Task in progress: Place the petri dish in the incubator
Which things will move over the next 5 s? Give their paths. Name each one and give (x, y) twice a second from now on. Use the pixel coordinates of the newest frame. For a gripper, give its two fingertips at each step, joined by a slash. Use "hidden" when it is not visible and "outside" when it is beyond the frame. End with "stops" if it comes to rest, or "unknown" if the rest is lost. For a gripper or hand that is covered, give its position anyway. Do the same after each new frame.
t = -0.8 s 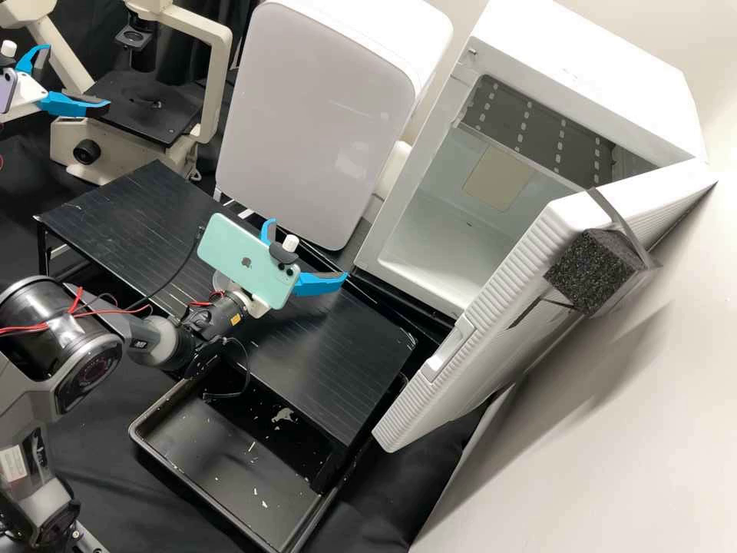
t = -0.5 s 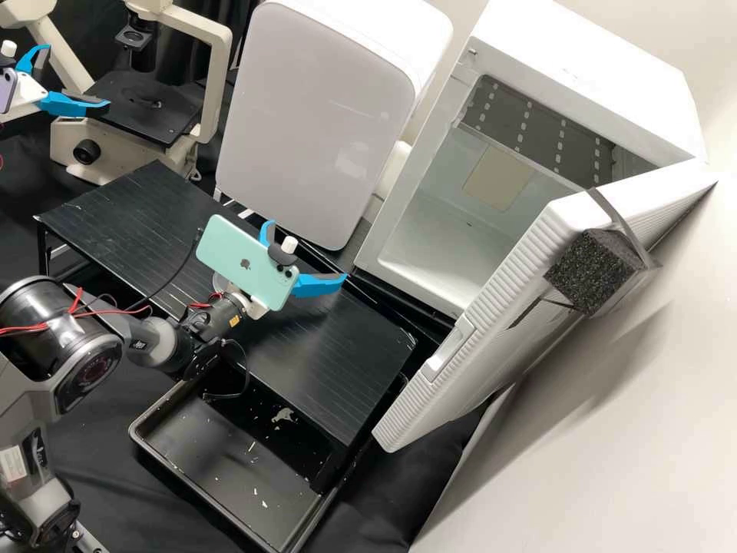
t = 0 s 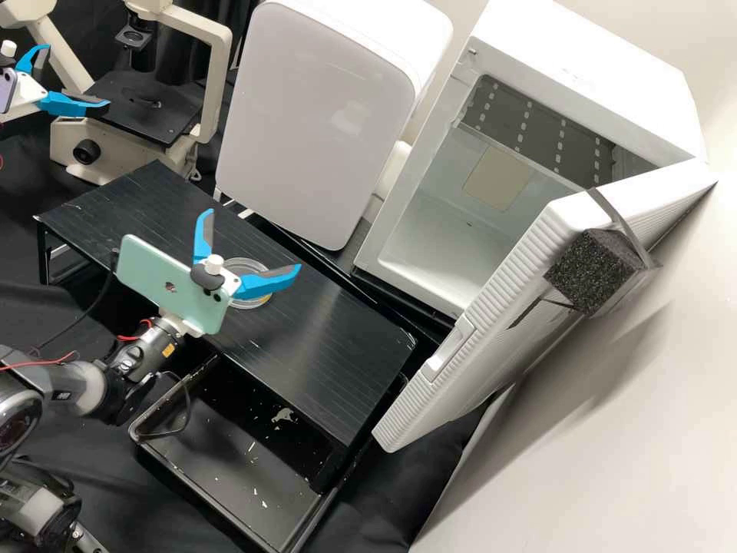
clear petri dish: (244, 282) (244, 282) (244, 282) (244, 282) (244, 282) (245, 282) (261, 287) (343, 313) (410, 288) (438, 286) (451, 280)
robot's right gripper: (301, 273)/(211, 214) (281, 286)/(193, 232) (281, 303)/(198, 251) (285, 299)/(229, 261) (284, 297)/(227, 261) (285, 298)/(228, 262) (286, 300)/(229, 262) (374, 335)/(328, 282) (443, 310)/(397, 256) (471, 302)/(427, 253) (486, 298)/(442, 250)

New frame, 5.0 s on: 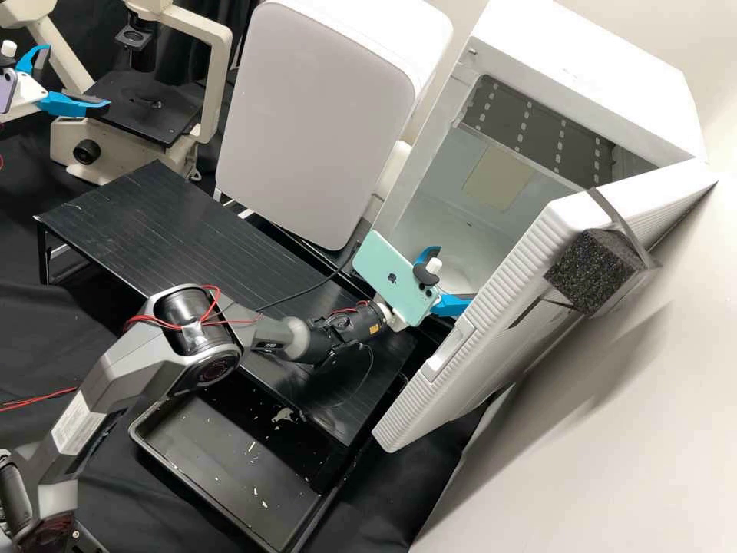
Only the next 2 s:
robot's right gripper: (486, 298)/(442, 250) (489, 311)/(428, 244) (483, 318)/(422, 250) (463, 327)/(398, 258) (408, 382)/(351, 295)

